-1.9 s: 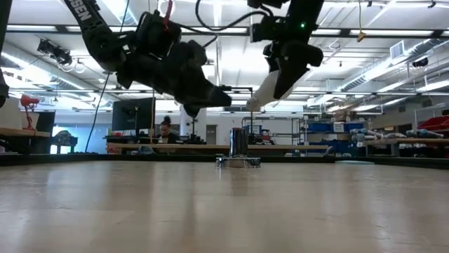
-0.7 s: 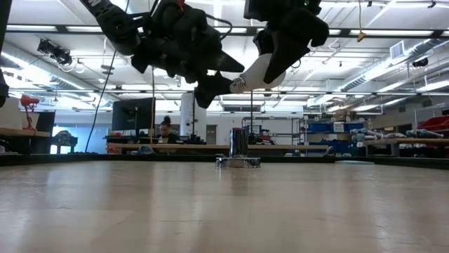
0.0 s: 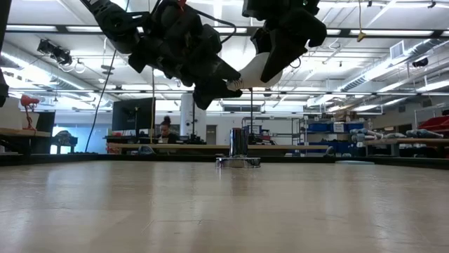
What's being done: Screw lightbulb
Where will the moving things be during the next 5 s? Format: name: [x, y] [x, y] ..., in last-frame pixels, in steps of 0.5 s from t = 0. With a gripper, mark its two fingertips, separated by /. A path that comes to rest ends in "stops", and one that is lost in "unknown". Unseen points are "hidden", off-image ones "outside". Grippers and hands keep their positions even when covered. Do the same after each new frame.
white lightbulb: [258, 72] [258, 72] [259, 71] [260, 64] [263, 49] [262, 34] [257, 18] [252, 2] stops
robot's left gripper: [241, 91]/[239, 75] [240, 91]/[239, 75] [241, 89]/[241, 81] [247, 81]/[247, 74] [250, 72]/[250, 66] [253, 51]/[254, 45] [252, 28]/[252, 22] [252, 15]/[252, 8] stops
robot's right gripper: [265, 82]/[253, 80] [265, 81]/[252, 80] [265, 81]/[252, 79] [264, 58]/[254, 55] [273, 18]/[271, 19] [283, 14]/[284, 20] [272, 1]/[275, 18] outside/[257, 7] outside/[254, 3] outside/[253, 7] outside/[253, 5]

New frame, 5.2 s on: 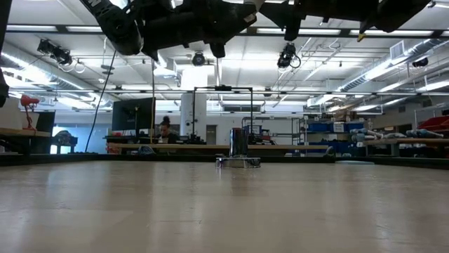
white lightbulb: [255, 2] [255, 1] [255, 0] [255, 0] [258, 0] [255, 16] [238, 48] [237, 80] [238, 94] [238, 103] [237, 111]
robot's left gripper: [254, 15]/[254, 8] [256, 11]/[256, 4] [256, 12]/[256, 6] [257, 19]/[257, 8] [254, 44]/[255, 34] [239, 88]/[242, 85] [223, 107]/[223, 107] [215, 109]/[215, 109] stops
robot's right gripper: outside/[253, 5] outside/[253, 0] outside outside outside [252, 7]/[254, 22] [233, 48]/[236, 58] [229, 83]/[236, 88] [237, 102]/[245, 106] [232, 109]/[241, 112] [232, 114]/[241, 116]

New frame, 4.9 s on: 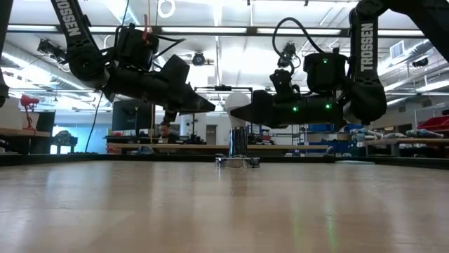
white lightbulb: [238, 111] [236, 112] [233, 112] [231, 113] [231, 113] [230, 113] [234, 112] [241, 111] [248, 110] [251, 108] [252, 106]
robot's left gripper: [215, 107]/[215, 107] [216, 104]/[216, 104] [218, 88]/[218, 88] [228, 83]/[228, 83] [215, 95]/[215, 95] stops
robot's right gripper: [232, 113]/[241, 115] [232, 117]/[241, 118] [232, 126]/[240, 125] [233, 128]/[240, 127] [232, 127]/[240, 126] [232, 125]/[239, 124] [232, 125]/[240, 124] [230, 129]/[240, 126] [237, 130]/[246, 127] [245, 120]/[251, 118] [246, 122]/[252, 120]

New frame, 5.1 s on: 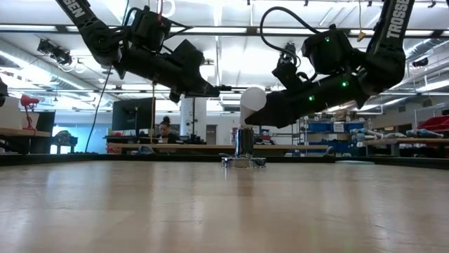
white lightbulb: [252, 106] [246, 109] [239, 110] [234, 109] stops
chrome lamp socket: [243, 150] [242, 150] [235, 150] stops
robot's left gripper: [218, 93]/[218, 93] [226, 82]/[226, 82] [234, 77]/[234, 77] [234, 85]/[234, 85] [233, 89]/[233, 89] [235, 94]/[235, 94] [235, 95]/[235, 95] [235, 95]/[235, 95] [234, 96]/[234, 96] [233, 95]/[233, 95] [231, 90]/[231, 90]
robot's right gripper: [246, 121]/[251, 119] [243, 125]/[248, 125] [236, 126]/[242, 126] [232, 123]/[238, 124] [233, 125]/[239, 125] [233, 123]/[240, 123] [242, 107]/[248, 108] [240, 73]/[245, 77] [235, 85]/[239, 89] [235, 81]/[239, 85] [234, 79]/[234, 79]

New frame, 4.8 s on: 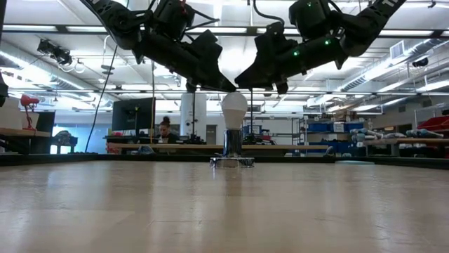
robot's left gripper: [233, 93]/[233, 93] [231, 90]/[231, 90] [230, 90]/[230, 90] [229, 78]/[229, 78] [224, 83]/[224, 83] [212, 103]/[213, 103] [214, 128]/[217, 125] [224, 137]/[227, 135] [227, 141]/[230, 139] stops
robot's right gripper: [235, 81]/[238, 84] [232, 86]/[233, 87] [232, 95]/[233, 95] [234, 98]/[234, 98] [235, 100]/[235, 100] [234, 100]/[235, 100] [233, 98]/[234, 98] [233, 97]/[233, 98] [234, 91]/[235, 92] stops

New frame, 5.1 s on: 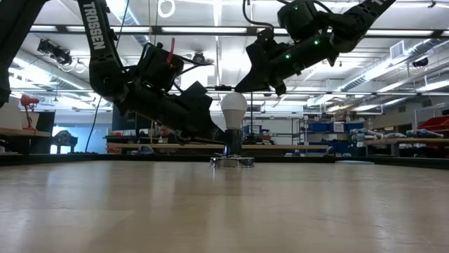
robot's left gripper: [227, 141]/[230, 139] [228, 140]/[231, 138] [230, 135]/[233, 133] [229, 139]/[232, 138] [222, 149]/[223, 149] [220, 151]/[221, 151] [219, 154]/[219, 154] stops
robot's right gripper: [235, 89]/[235, 90] [234, 73]/[235, 74] [242, 55]/[244, 60] [243, 56]/[246, 63] [242, 61]/[244, 65] [229, 78]/[232, 83] [232, 95]/[232, 98] [233, 95]/[234, 98] [234, 98]/[240, 102] [233, 96]/[238, 99] [240, 99]/[242, 101]

